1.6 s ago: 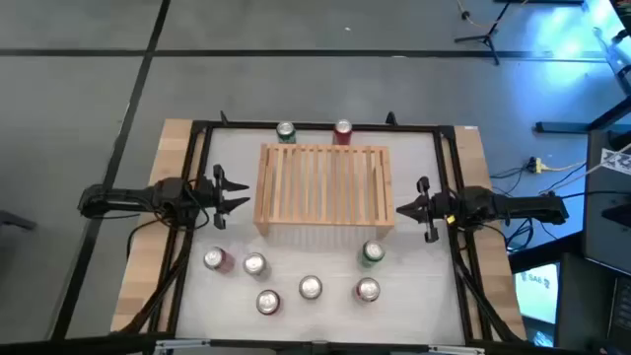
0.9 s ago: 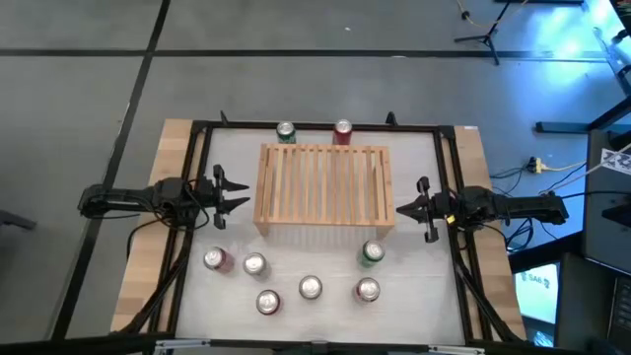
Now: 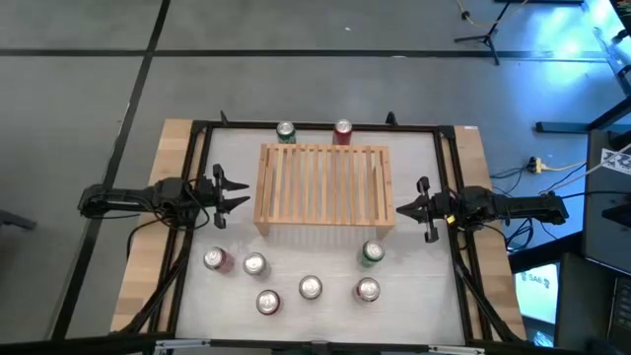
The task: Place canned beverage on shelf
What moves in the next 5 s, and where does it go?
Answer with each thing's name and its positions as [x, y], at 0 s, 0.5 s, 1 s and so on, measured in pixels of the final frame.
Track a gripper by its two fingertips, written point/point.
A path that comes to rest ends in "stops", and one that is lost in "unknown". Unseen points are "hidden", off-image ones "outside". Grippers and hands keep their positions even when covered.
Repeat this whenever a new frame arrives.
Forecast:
robot's right gripper: [396, 210]/[396, 210] [397, 211]/[397, 211] [397, 206]/[397, 204] [401, 208]/[398, 192] [412, 208]/[405, 188] [415, 211]/[406, 189] [394, 233]/[381, 211] [383, 254]/[378, 228] [380, 264]/[377, 240] [380, 264]/[381, 241] [380, 261]/[382, 239]

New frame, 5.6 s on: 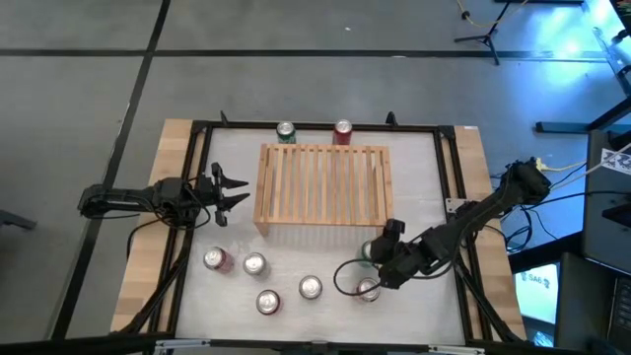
robot's right gripper: [372, 264]/[375, 242] [370, 264]/[373, 242] [369, 263]/[372, 242] [369, 264]/[372, 243] [370, 265]/[373, 243] [371, 266]/[373, 244] [369, 265]/[370, 242] [369, 265]/[370, 242] [367, 267]/[366, 244] stops

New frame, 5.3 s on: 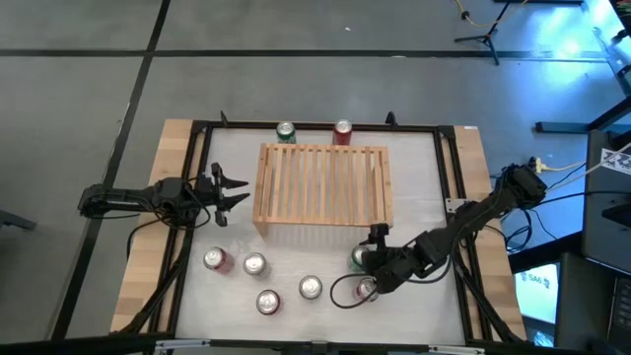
green soda can: [361, 259] [361, 259] [367, 261] [365, 253] [364, 244] [362, 229] [365, 175] [371, 151] [368, 153] stops
robot's right gripper: [363, 268]/[361, 247] [364, 268]/[362, 248] [371, 270]/[368, 249] [371, 268]/[369, 247] [368, 265]/[366, 242] [363, 233]/[366, 210] [363, 172]/[373, 153] [369, 150]/[380, 133] [365, 152]/[375, 135] [363, 156]/[372, 139] [363, 157]/[372, 140]

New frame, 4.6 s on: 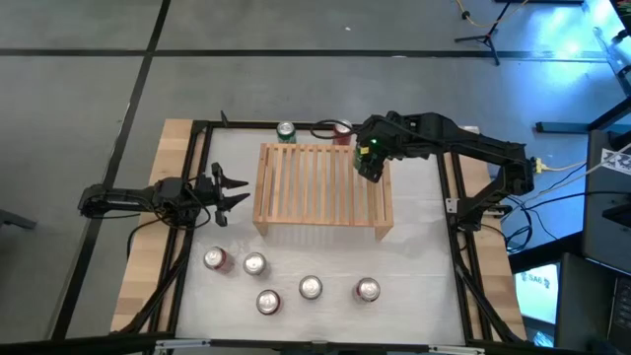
robot's left gripper: [249, 185]/[250, 194] [249, 185]/[250, 194] [249, 185]/[250, 194] [249, 185]/[250, 194] [248, 183]/[249, 192] [236, 163]/[238, 172] [250, 128]/[256, 136] [290, 106]/[294, 114] [295, 94]/[300, 100] [296, 96]/[300, 103] [292, 98]/[298, 108]
robot's right gripper: [363, 157]/[372, 139] [363, 157]/[372, 140] [362, 162]/[374, 138] [362, 158]/[374, 134] [368, 146]/[382, 122] [387, 158]/[402, 132] [391, 182]/[406, 157] [393, 203]/[406, 180] [388, 208]/[401, 185] stops

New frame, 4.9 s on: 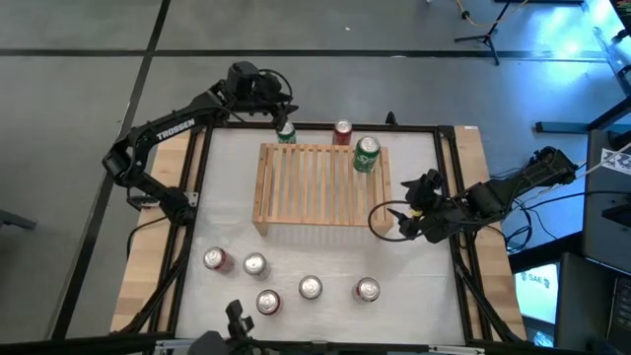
robot's left gripper: [293, 99]/[298, 107] [282, 87]/[292, 102] [282, 88]/[292, 102] [280, 99]/[291, 112] [283, 103]/[295, 115] [277, 108]/[293, 113] [274, 114]/[291, 115] [276, 117]/[292, 115] [279, 100]/[294, 98] [278, 115]/[293, 113] [279, 119]/[294, 118]

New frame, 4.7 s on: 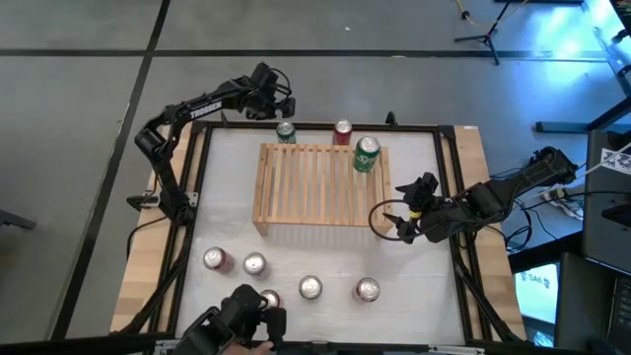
green soda can: [286, 136] [286, 136] [286, 136] [286, 136] [286, 136] [283, 136] [280, 137] [280, 137] [276, 137] [266, 139] [259, 142]
robot's left gripper: [278, 117]/[293, 116] [279, 120]/[295, 119] [277, 125]/[293, 124] [278, 125]/[294, 125] [281, 127]/[296, 127] [277, 130]/[293, 133] [273, 133]/[289, 136] [273, 133]/[287, 136] [269, 131]/[283, 133] [257, 129]/[271, 132] [255, 133]/[269, 137]

